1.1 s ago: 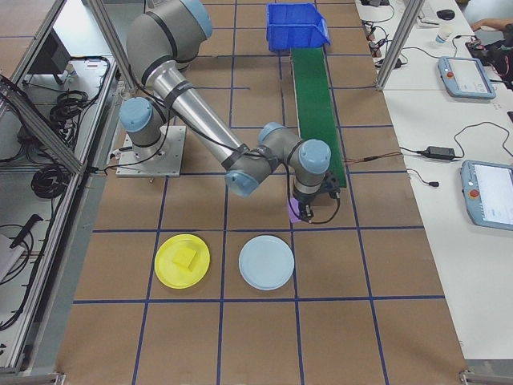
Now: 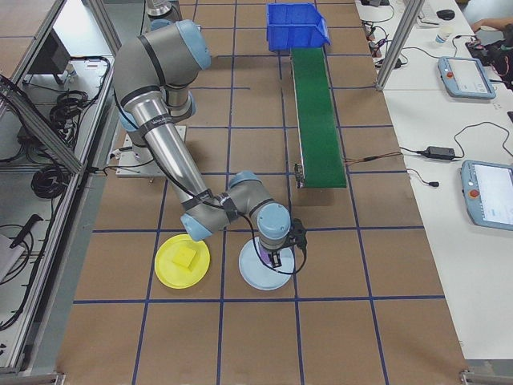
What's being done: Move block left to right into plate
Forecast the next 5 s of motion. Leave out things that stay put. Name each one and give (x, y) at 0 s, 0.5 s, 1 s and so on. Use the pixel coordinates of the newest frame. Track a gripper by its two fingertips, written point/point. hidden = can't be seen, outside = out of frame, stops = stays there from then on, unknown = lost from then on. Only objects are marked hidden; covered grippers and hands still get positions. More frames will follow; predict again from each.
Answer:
robot's right gripper: (269, 239)/(275, 265) (269, 239)/(274, 265) (270, 216)/(276, 242) (276, 160)/(280, 184) (274, 102)/(273, 124) (274, 63)/(271, 81) (276, 43)/(270, 60) (281, 41)/(276, 58) (287, 44)/(283, 60) stops

